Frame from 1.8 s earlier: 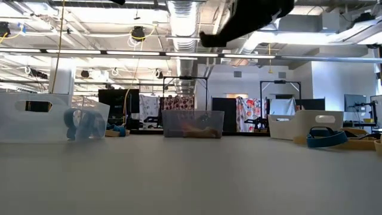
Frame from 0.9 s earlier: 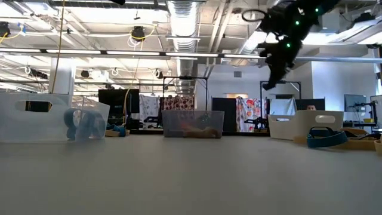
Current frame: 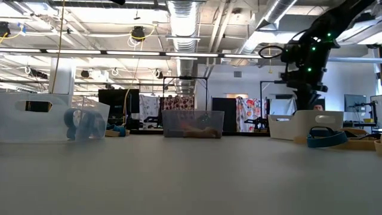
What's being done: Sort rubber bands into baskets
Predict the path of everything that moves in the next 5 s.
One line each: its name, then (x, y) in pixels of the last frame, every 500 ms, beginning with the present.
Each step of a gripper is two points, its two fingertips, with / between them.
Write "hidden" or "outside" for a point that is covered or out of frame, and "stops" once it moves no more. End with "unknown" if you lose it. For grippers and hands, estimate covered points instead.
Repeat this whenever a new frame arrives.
tan rubber band: hidden hidden hidden hidden hidden hidden hidden (361, 72) (317, 41) (251, 40) (210, 63)
tan rubber band: (380, 147) (380, 147) (380, 147) (380, 147) (380, 147) (374, 143) (369, 138) (364, 138) (364, 145) stops
robot's right gripper: (299, 114)/(301, 114) (293, 113)/(299, 112) (275, 83)/(278, 87) (314, 68)/(309, 77) outside/(379, 106) outside outside (350, 40)/(350, 40) outside (234, 13)/(234, 13) (197, 43)/(197, 43)

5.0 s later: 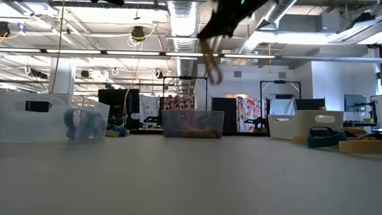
tan rubber band: (211, 61) (201, 97) (198, 121) (197, 128) stops
tan rubber band: (364, 146) (364, 146) (364, 146) (364, 146) (364, 146) (364, 146) (364, 146) (364, 146) (344, 128) (307, 93) (294, 66)
robot's left gripper: (122, 4)/outside (125, 1)/outside (128, 0)/outside (142, 0)/outside (164, 9)/(163, 5) (196, 43)/(197, 43) (201, 58)/(202, 58) (195, 72)/(195, 72) (193, 74)/(194, 74) (193, 75)/(193, 75) (192, 79)/(192, 77)
robot's right gripper: (198, 39)/(198, 39) (191, 78)/(191, 78) (195, 98)/(197, 99) (207, 90)/(212, 94) (235, 28)/(233, 41) (294, 20)/(281, 37) (352, 69)/(328, 86) (364, 132)/(349, 135) (358, 155)/(347, 153) (302, 85)/(301, 85) (281, 51)/(281, 51)

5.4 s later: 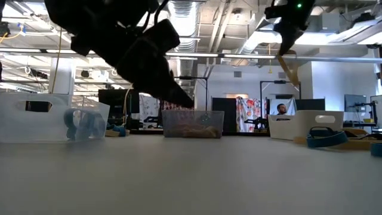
tan rubber band: (289, 67) (239, 54) (227, 63) (215, 68) (204, 81) (196, 88) (190, 87) (188, 111) (190, 122) (191, 127) (191, 127)
robot's left gripper: (191, 107)/(191, 106) (208, 87)/(211, 86) (216, 67)/(220, 63) (216, 67)/(221, 61) (218, 69)/(218, 69) (198, 59)/(198, 59) (189, 66)/(189, 66) (191, 101)/(191, 101) (180, 116)/(181, 117) (187, 86)/(190, 86) (203, 67)/(204, 63)
robot's right gripper: (280, 55)/(281, 55) (235, 38)/(235, 38) (213, 36)/(213, 37) (205, 36)/(205, 37) (213, 43)/(212, 44) (233, 60)/(232, 63) (247, 93)/(244, 97) (264, 115)/(260, 117) (270, 114)/(265, 116) (274, 120)/(269, 119) (289, 123)/(289, 120)

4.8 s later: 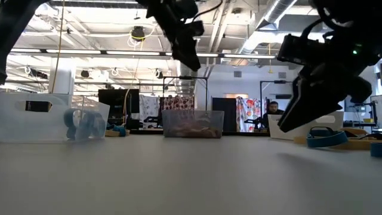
tan rubber band: (355, 144) (355, 144) (355, 144) (351, 127) (348, 110) (345, 93) (282, 51) (251, 63) (219, 75) (207, 92) (201, 112)
robot's left gripper: (196, 70)/(199, 67) (212, 71)/(210, 67) (211, 109)/(205, 108) (217, 119)/(212, 119) (219, 118)/(212, 117) (229, 108)/(223, 107) (225, 113)/(219, 113) (200, 138)/(197, 143) (202, 135)/(200, 140) stops
robot's right gripper: (281, 130)/(279, 126) (316, 106)/(315, 105) outside/(377, 111) outside outside (328, 69)/(328, 70) (269, 26)/(269, 26) (232, 32)/(232, 32) (212, 55)/(212, 55) (199, 73)/(199, 73) (196, 96)/(200, 99)

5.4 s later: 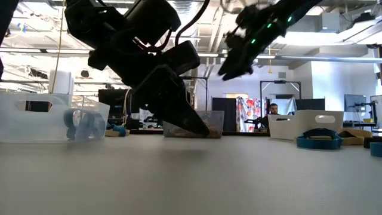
blue rubber band: (319, 140) (319, 140) (319, 140) (319, 140) (316, 139) (309, 137) (301, 134) (221, 89) (142, 44) (90, 33) (78, 70)
small black rubber band: hidden hidden hidden hidden hidden hidden (306, 139) (282, 139) (258, 139) (243, 139) (243, 139)
robot's left gripper: (206, 131)/(206, 134) (227, 102)/(229, 101) (248, 71)/(252, 68) (279, 77)/(284, 75) (314, 120)/(319, 125) (305, 145)/(308, 146) (290, 132)/(290, 132) (231, 37)/(231, 37) outside (110, 1)/(110, 1) (77, 53)/(77, 53)
robot's right gripper: (217, 75)/(222, 80) (289, 55)/(283, 68) (364, 64)/(344, 78) outside outside outside outside outside/(368, 66) outside/(360, 54) outside/(362, 68) outside/(381, 82)

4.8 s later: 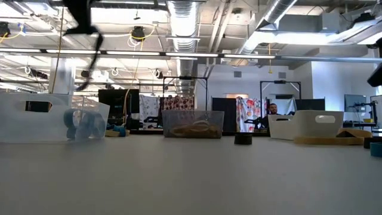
blue rubber band: (85, 57) (68, 90) (62, 116) (61, 118) stops
robot's left gripper: (86, 35)/(86, 35) (72, 76)/(72, 76) (73, 97)/(73, 98) (117, 72)/(118, 68) (159, 47)/(157, 37) (211, 66)/(209, 60) (282, 92)/(281, 89) (370, 122)/(374, 124) outside outside (291, 118)/(289, 118)
robot's right gripper: outside/(372, 81) outside outside/(376, 74) outside/(380, 73) outside/(381, 71) outside/(381, 70) outside/(379, 77) outside/(374, 98) outside/(371, 96) outside outside

